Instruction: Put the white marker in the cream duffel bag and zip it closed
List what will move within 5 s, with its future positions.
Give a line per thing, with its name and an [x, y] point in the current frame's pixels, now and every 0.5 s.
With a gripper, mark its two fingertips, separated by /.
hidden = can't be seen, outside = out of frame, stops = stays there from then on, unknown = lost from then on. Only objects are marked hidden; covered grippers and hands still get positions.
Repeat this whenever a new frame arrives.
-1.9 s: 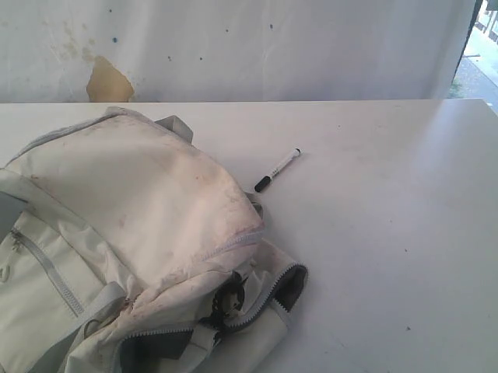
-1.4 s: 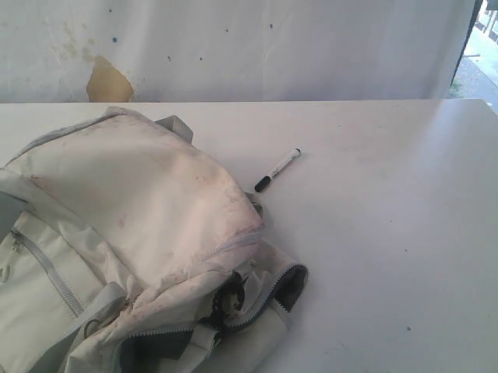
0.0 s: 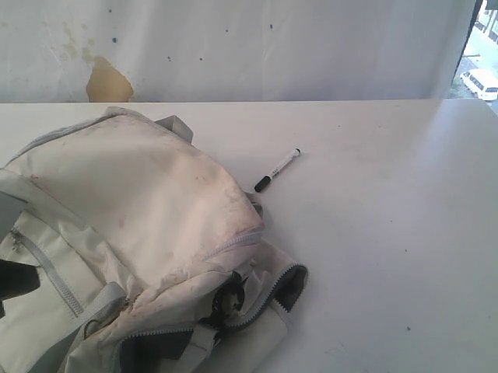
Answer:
robot's left gripper: outside/[35, 278] [49, 291]/[83, 269] [72, 304]/[105, 295] [83, 325]/[118, 326] [111, 298]/[111, 298] [90, 241]/[90, 241] [60, 252]/[60, 252] [56, 261]/[56, 261] stops
robot's right gripper: outside outside outside outside outside [396, 212]/[406, 211] [288, 224]/[311, 210] [137, 286]/[157, 249] [101, 317]/[117, 272] [97, 324]/[108, 291] [90, 299]/[91, 298]

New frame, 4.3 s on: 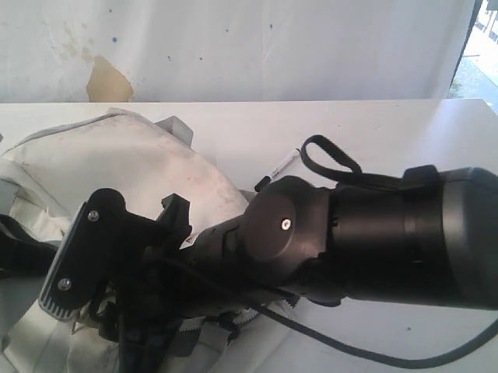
robot's left gripper: [54, 263]/[54, 263] [53, 263]/[53, 263] [51, 265]/[51, 265] [50, 265]/[50, 265] [44, 273]/[44, 273] [30, 279]/[30, 279] [10, 289]/[10, 289] [8, 268]/[32, 275] [70, 219]/[111, 225] [155, 242]/[201, 257] [186, 256]/[215, 269]
robot's right gripper: [95, 331]/[110, 286] [90, 303]/[95, 288] [90, 295]/[91, 294] [107, 244]/[108, 243] [146, 217]/[147, 217] [198, 198]/[199, 197] [250, 191]/[251, 191] [285, 191]/[285, 191] [281, 196]/[282, 196] stops

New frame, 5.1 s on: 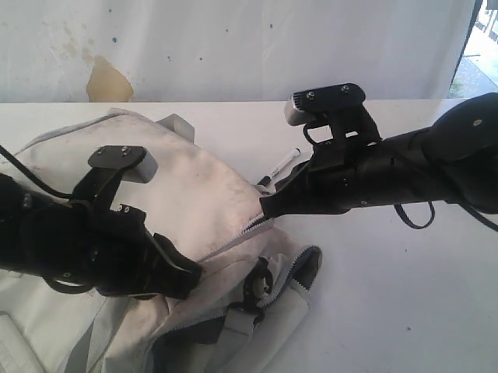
cream duffel bag: [141, 251] [143, 255] [138, 259] [135, 261] [136, 262] [136, 262] [136, 262] [135, 261] [135, 260] [132, 256] [131, 252]
robot's left gripper: [198, 273]/[206, 277] [195, 297]/[197, 299] [131, 312]/[133, 314] [84, 326]/[86, 329] [92, 313]/[94, 315] [93, 312]/[95, 313] [95, 307]/[98, 308] [95, 306]/[98, 308] [87, 319]/[90, 320] [94, 300]/[96, 302] [104, 281]/[106, 282]
robot's right gripper: [281, 193]/[281, 192] [296, 175]/[296, 175] [254, 147]/[254, 147] [232, 129]/[232, 129] [236, 175]/[248, 179] [235, 197]/[258, 221] [217, 213]/[235, 240] [213, 217]/[223, 232] [230, 190]/[231, 191] [223, 153]/[224, 154] [222, 130]/[223, 130]

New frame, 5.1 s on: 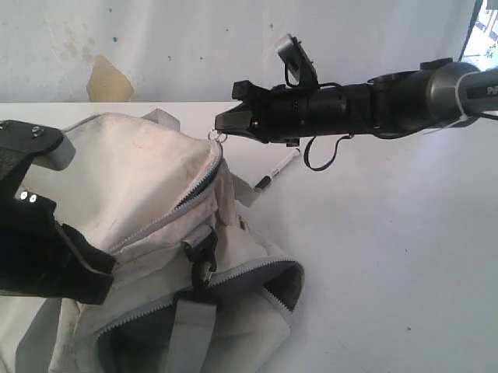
cream duffel bag: [131, 252] [132, 250] [132, 250] [133, 251] [133, 252] [128, 252] [120, 252] [116, 253] [118, 255] stops
robot's left gripper: [106, 275]/[108, 276] [103, 213]/[158, 235] [159, 167]/[218, 170] [197, 175]/[253, 184] [235, 204]/[240, 205] [195, 235]/[199, 236] [107, 259]/[110, 262] [83, 256]/[87, 258] [105, 236]/[127, 251] [134, 215]/[173, 241] [160, 225]/[162, 226]
robot's right gripper: [220, 121]/[221, 122] [220, 112]/[221, 112] [205, 125]/[205, 125] [208, 129]/[209, 130] [209, 131]/[210, 131] [200, 127]/[200, 127] [188, 107]/[189, 108] [200, 94]/[201, 95] [194, 96]/[213, 114] [246, 123]/[261, 135] [294, 161]/[314, 165]

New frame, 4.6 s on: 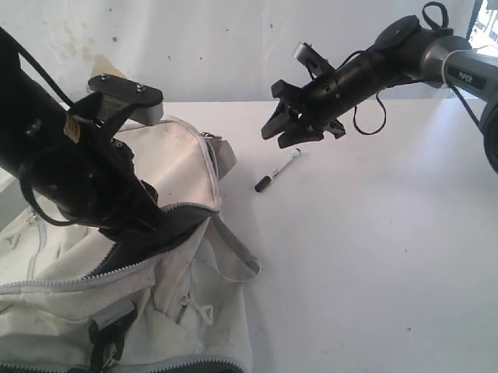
white marker: [278, 170] [278, 170] [278, 170] [278, 170] [285, 173] [298, 177] [298, 176] [240, 173] [172, 211] [154, 237] [157, 239]
cream duffel bag: [121, 256] [121, 256] [121, 255] [121, 254] [121, 253] [121, 250] [120, 244] [120, 241] [120, 241] [120, 244] [120, 249]
robot's left gripper: [140, 220]/[165, 237] [163, 209]/[165, 210] [136, 173]/[138, 173] [108, 159]/[109, 159] [95, 156]/[97, 156] [91, 148]/[93, 148] [75, 136]/[77, 136] [65, 128]/[67, 128] [66, 126]/[68, 126] [60, 136]/[62, 136] [92, 154]/[94, 154]
robot's right gripper: [260, 137]/[276, 145] [293, 155]/[318, 160] [269, 150]/[296, 149] [271, 158]/[299, 155] [275, 166]/[299, 162] [290, 173]/[298, 171] [287, 166]/[296, 166] [225, 140]/[235, 143] [154, 175]/[168, 181] [163, 186]/[209, 196] [220, 180]/[263, 189]

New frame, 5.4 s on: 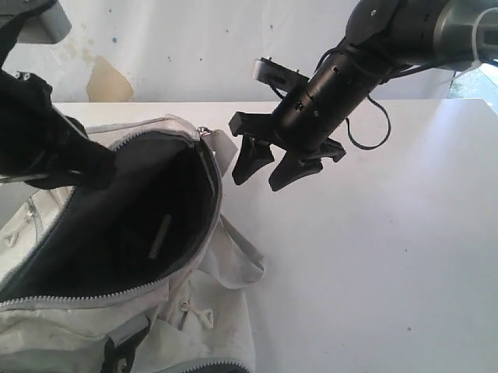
cream duffel bag: [121, 255] [123, 255] [126, 256] [126, 256] [126, 256] [126, 257] [127, 257] [126, 258] [120, 257] [115, 251] [112, 247]
robot's left gripper: [107, 176]/[110, 178] [77, 171]/[130, 186] [50, 132]/[102, 139] [85, 118]/[127, 129] [116, 140]/[139, 146] [127, 143]/[130, 144] [129, 144]/[131, 145] [123, 150]/[125, 150] [95, 156]/[98, 156] [70, 143]/[73, 142] [61, 129]/[63, 127]
robot's right gripper: [234, 179]/[269, 186] [235, 157]/[267, 164] [233, 147]/[265, 155] [206, 114]/[232, 133] [203, 111]/[224, 132] [191, 123]/[206, 141] [187, 135]/[200, 153] [196, 151]/[196, 152] [183, 138]/[184, 138] [179, 138]/[180, 138] [184, 125]/[186, 125]

